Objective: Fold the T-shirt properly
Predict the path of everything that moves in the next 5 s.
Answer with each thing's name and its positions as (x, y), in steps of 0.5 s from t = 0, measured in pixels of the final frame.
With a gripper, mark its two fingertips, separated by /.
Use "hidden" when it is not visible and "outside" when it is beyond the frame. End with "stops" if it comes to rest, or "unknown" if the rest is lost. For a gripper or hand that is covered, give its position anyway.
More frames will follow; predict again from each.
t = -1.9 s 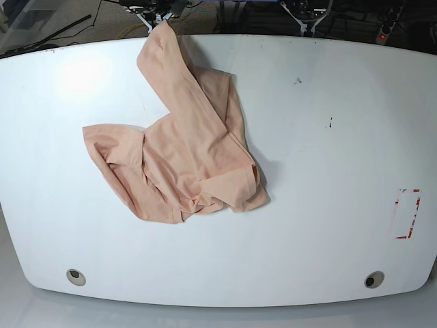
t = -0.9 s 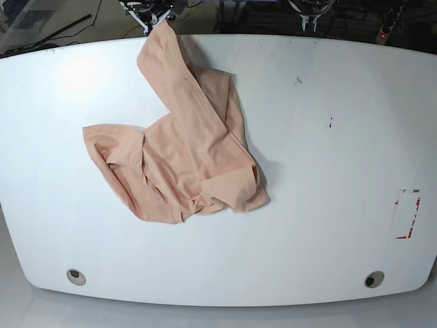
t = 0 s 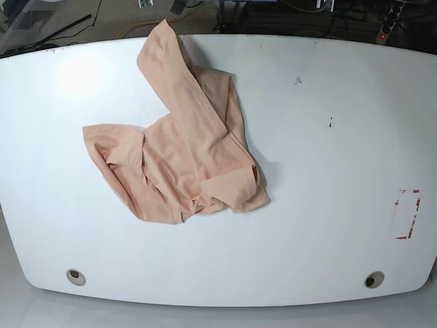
robot's left gripper: (332, 4)/outside (339, 14)/(311, 7) (363, 36)/(334, 34) (367, 55)/(338, 54) (370, 60)/(341, 60) (374, 69)/(345, 70) (365, 87)/(335, 87) (322, 148)/(292, 144) (279, 182)/(244, 174) (257, 185)/(226, 179) (244, 183)/(243, 182)
robot's right gripper: outside outside (150, 31)/(137, 34) (144, 86)/(129, 91) (122, 152)/(93, 161) (119, 182)/(94, 187) (126, 184)/(107, 186) (118, 185)/(117, 186) (118, 185)/(117, 185) (119, 185)/(118, 185) (126, 184)/(125, 185)

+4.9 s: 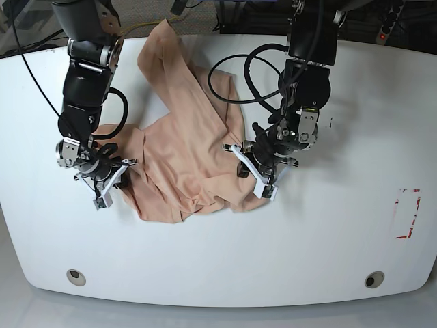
peach T-shirt: (184, 142) (187, 148) (223, 198) (253, 256) (253, 254) (263, 197) (277, 173) (278, 172) (278, 171) (272, 167) (264, 190)
robot's left gripper: (243, 181)/(243, 181) (273, 200)/(272, 200) (341, 244)/(340, 244) outside outside (428, 169)/(427, 169) (407, 120)/(406, 119) (406, 116)/(405, 115) (410, 114)/(409, 114) (411, 129)/(411, 129) (397, 195)/(396, 195)
robot's right gripper: (124, 185)/(123, 185) (118, 198)/(116, 198) (118, 266)/(116, 267) outside (81, 317)/(79, 318) (91, 185)/(89, 185) (122, 112)/(120, 113) (166, 119)/(142, 122) (184, 143)/(165, 144) (167, 143)/(167, 143) (101, 205)/(100, 206)

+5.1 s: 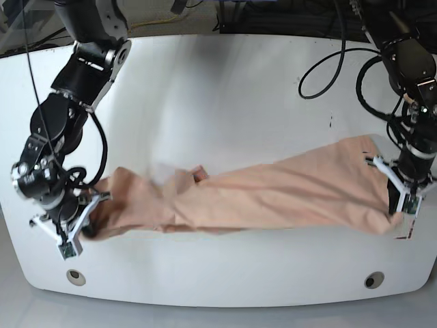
peach T-shirt: (263, 197) (239, 272) (263, 299) (241, 235) (218, 172) (224, 153) (227, 141) stops
robot's left gripper: (395, 217)/(394, 216) (427, 327)/(426, 327) outside (387, 242)/(386, 241) (386, 144)/(386, 144) (391, 105)/(391, 104) (401, 92)/(380, 81) (412, 101)/(385, 89) (416, 133)/(387, 126) (416, 162)/(388, 159) (397, 188)/(367, 192)
robot's right gripper: (92, 225)/(91, 225) (72, 326)/(71, 326) outside (70, 232)/(69, 232) (89, 134)/(89, 134) (101, 94)/(100, 94) (111, 91)/(84, 93) (106, 145)/(78, 144) (118, 182)/(95, 176) (125, 181)/(118, 179) (128, 179)/(126, 179)

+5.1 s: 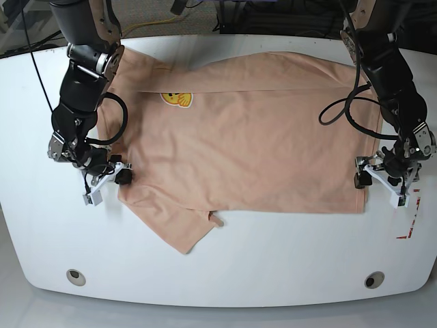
peach T-shirt: (229, 139) (229, 139) (230, 139) (242, 163) (272, 241) (279, 282) (244, 230) (233, 186) (242, 163) (253, 147) (257, 140)
robot's left gripper: (389, 187)/(360, 190) (371, 183)/(343, 183) (346, 187)/(345, 187) (364, 207)/(363, 207) (413, 280)/(412, 280) outside (395, 252)/(394, 252) (385, 155)/(384, 155) (385, 119)/(383, 118) (412, 104)/(385, 91) (405, 114)/(382, 103)
robot's right gripper: (128, 180)/(126, 179) (127, 180)/(126, 179) (127, 180)/(126, 179) (122, 195)/(120, 194) (95, 297)/(93, 297) outside (71, 245)/(69, 245) (102, 143)/(100, 143) (110, 107)/(109, 107) (123, 90)/(100, 97) (132, 117)/(109, 123)

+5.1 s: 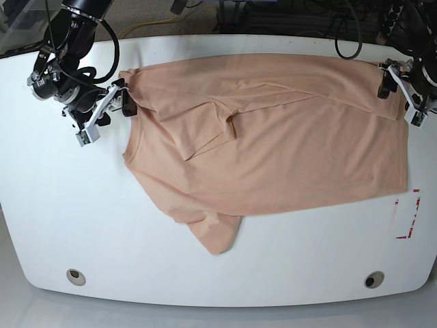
robot's right gripper: (132, 116)/(110, 122) (138, 133)/(116, 139) (176, 134)/(155, 142) (193, 132)/(172, 143) (186, 140)/(181, 142) (183, 138)/(175, 142) (188, 138)/(172, 146) (185, 142)/(179, 145) (183, 145)/(183, 145) (176, 170)/(175, 170) (179, 162)/(162, 171)

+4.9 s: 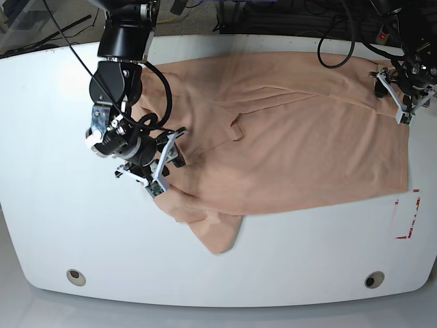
peach T-shirt: (259, 137) (259, 137) (259, 138) (259, 140) (259, 143) (259, 142) (259, 142) (259, 142) (255, 139) (248, 134) (239, 128)
robot's left gripper: (404, 105)/(382, 99) (404, 105)/(382, 99) (401, 107)/(378, 100) (400, 107)/(378, 100) (401, 108)/(379, 100) (407, 111)/(385, 105) (414, 107)/(391, 101) (417, 85)/(394, 80) (394, 87)/(388, 85) (397, 78)/(391, 76) (413, 86)/(388, 77)
robot's right gripper: (178, 167)/(171, 171) (169, 118)/(146, 128) (183, 104)/(164, 111) (173, 128)/(173, 128) (161, 147)/(161, 147) (151, 153)/(133, 157) (136, 110)/(113, 120) (140, 88)/(119, 96) (129, 87)/(127, 87) (105, 74)/(103, 74) (118, 76)/(88, 88)

